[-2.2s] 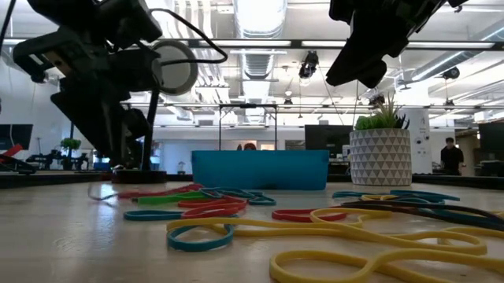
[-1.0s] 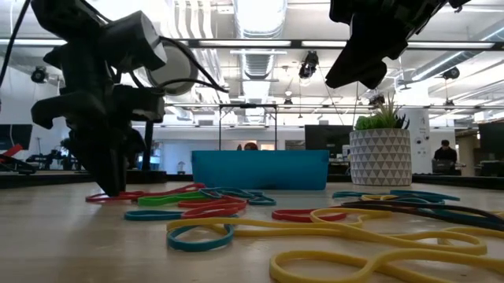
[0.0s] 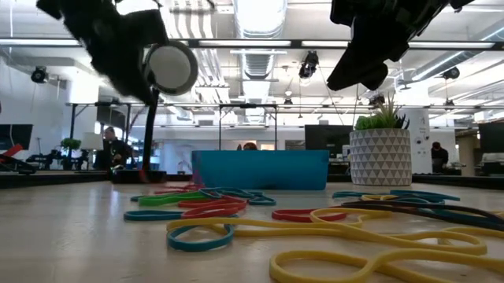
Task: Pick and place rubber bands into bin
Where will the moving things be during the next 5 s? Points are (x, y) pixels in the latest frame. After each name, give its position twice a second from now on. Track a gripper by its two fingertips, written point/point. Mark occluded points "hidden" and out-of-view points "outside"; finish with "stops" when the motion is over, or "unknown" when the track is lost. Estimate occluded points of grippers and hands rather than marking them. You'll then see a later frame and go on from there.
red rubber band: (167, 153) (176, 53) (209, 102) (240, 123) (236, 133) (230, 145) hidden hidden hidden hidden hidden
robot's left gripper: (156, 103)/(156, 103) (189, 25)/(189, 25) (221, 67)/(221, 67) (235, 89)/(235, 89) (229, 102)/(229, 102) (227, 116)/(230, 117) (229, 108)/(231, 105) (216, 73)/(214, 67) (206, 89)/(205, 83) stops
robot's right gripper: (329, 85)/(329, 89) (330, 89)/(330, 92) (329, 89)/(328, 92) (326, 86)/(326, 89) (323, 85)/(323, 88) (319, 82)/(320, 86) (363, 111)/(361, 115) (366, 133)/(365, 137) (353, 158)/(352, 160) (340, 198)/(339, 199) (342, 185)/(342, 185)

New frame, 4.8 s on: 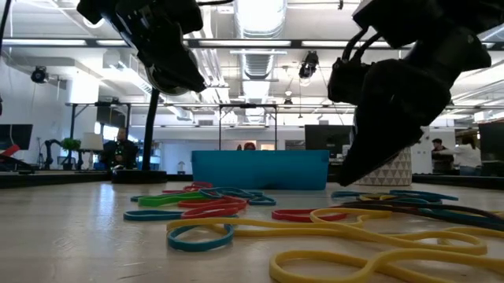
blue rubber band: (395, 196) (395, 196) (395, 196) (395, 196) (391, 181) (386, 163) (381, 145) (360, 91) (340, 38) (303, 78) (286, 125)
blue rubber band: (380, 197) (380, 197) (380, 197) (380, 197) (373, 197) (364, 197) (356, 197) stops
robot's left gripper: (204, 89)/(202, 83) (204, 89)/(202, 83) (204, 90)/(203, 84) (203, 95)/(202, 89) (203, 98)/(202, 92) (203, 98)/(202, 91) (205, 95)/(204, 88) (208, 91)/(207, 84) (207, 89)/(206, 82) (210, 84)/(209, 76) (216, 76)/(215, 68)
robot's right gripper: (338, 184)/(338, 185) (345, 193)/(345, 193) (347, 201)/(347, 201) (348, 202)/(348, 202) (327, 173)/(327, 173) (298, 75)/(298, 75) (370, 104)/(370, 104) (335, 42)/(335, 42) outside (279, 53)/(279, 53) (278, 112)/(278, 112)

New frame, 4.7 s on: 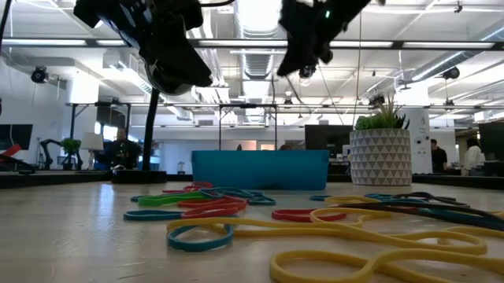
blue rubber band: (287, 104) (285, 140) hidden hidden hidden hidden hidden hidden hidden hidden hidden
red rubber band: (189, 189) (189, 189) (189, 189) (189, 189) (189, 189) (189, 189) (189, 189) (190, 188) (190, 188) (188, 189) (188, 172)
robot's left gripper: (210, 83)/(209, 75) (217, 75)/(216, 66) (217, 76)/(216, 67) (181, 112)/(179, 106) (171, 141)/(166, 139) (181, 177)/(176, 179) (187, 180)/(183, 184) (189, 193)/(185, 196) (183, 206)/(179, 208) (174, 206)/(173, 206) (186, 156)/(186, 156)
robot's right gripper: (278, 79)/(278, 79) (278, 127)/(278, 127) (277, 133)/(281, 134) (296, 104)/(295, 115) (330, 94)/(325, 104) (344, 78)/(340, 86) (346, 70)/(343, 79) (339, 65)/(337, 73) (344, 62)/(341, 70) (344, 63)/(342, 71) (345, 70)/(343, 77)

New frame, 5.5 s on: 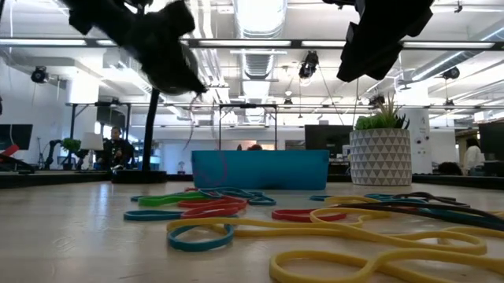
red rubber band: (204, 140) (218, 114) (232, 134) hidden hidden hidden hidden hidden hidden hidden hidden
blue rubber band: (356, 197) (356, 197) (356, 197) (356, 197) (356, 197) (356, 197) (356, 197) (354, 193) (350, 197) (346, 197) (347, 190)
robot's left gripper: (207, 91)/(207, 91) (231, 74)/(231, 74) (232, 112)/(232, 112) (232, 121)/(235, 121) (221, 116)/(223, 113) (218, 100)/(219, 95) (215, 105)/(215, 100) (207, 116)/(208, 111) (211, 114)/(212, 108) stops
robot's right gripper: (343, 74)/(341, 80) (341, 77)/(339, 82) (340, 77)/(339, 82) (344, 83)/(342, 88) (375, 145)/(373, 147) (375, 169)/(373, 170) (378, 186)/(369, 184) (380, 209)/(370, 206) (380, 208)/(370, 206) (372, 223)/(369, 222) (353, 198)/(353, 198)

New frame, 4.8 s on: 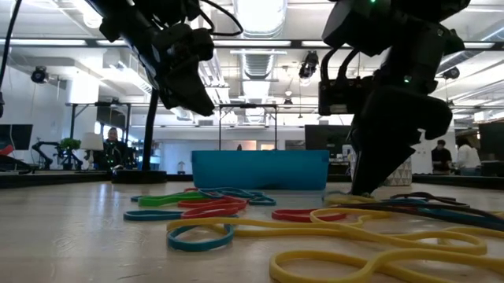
blue rubber band: (348, 195) (345, 182) (320, 130) (301, 113) (290, 128) hidden hidden hidden hidden hidden hidden
robot's left gripper: (210, 114)/(211, 109) (210, 114)/(211, 109) (210, 114)/(211, 109) (212, 112)/(213, 107) (213, 111)/(214, 106) (214, 111)/(215, 106) (212, 107)/(209, 102) (177, 138)/(172, 134) (189, 165)/(184, 163) (187, 192)/(183, 191) (197, 185)/(193, 183)
robot's right gripper: (364, 217)/(364, 217) (341, 157)/(341, 157) (322, 93)/(322, 93) (304, 62)/(304, 62) (291, 102)/(291, 102) (286, 107)/(291, 111) (305, 103)/(306, 112) (332, 88)/(329, 97) (337, 84)/(335, 92) stops

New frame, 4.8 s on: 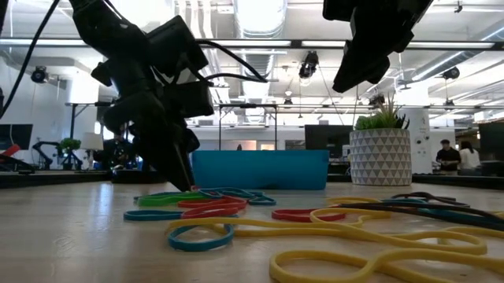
red rubber band: (209, 199) (209, 195) (209, 195) (210, 196) (210, 193) (221, 172) (225, 101) (229, 122) (241, 146) hidden hidden
robot's left gripper: (191, 189)/(186, 188) (200, 182)/(196, 181) (199, 186)/(195, 183) (207, 186)/(204, 181) (208, 183)/(205, 178) (214, 144)/(214, 144) (231, 38)/(231, 38) (235, 86)/(235, 86) (241, 122)/(241, 122) (238, 130)/(242, 128) (234, 96)/(233, 88)
robot's right gripper: (337, 86)/(336, 92) (335, 87)/(334, 92) (334, 86)/(333, 91) (333, 86)/(332, 90) (333, 86)/(332, 90) (334, 87)/(333, 91) (330, 89)/(329, 91) (323, 85)/(323, 88) (321, 83)/(321, 85) (320, 91)/(320, 94) (331, 100)/(330, 103)

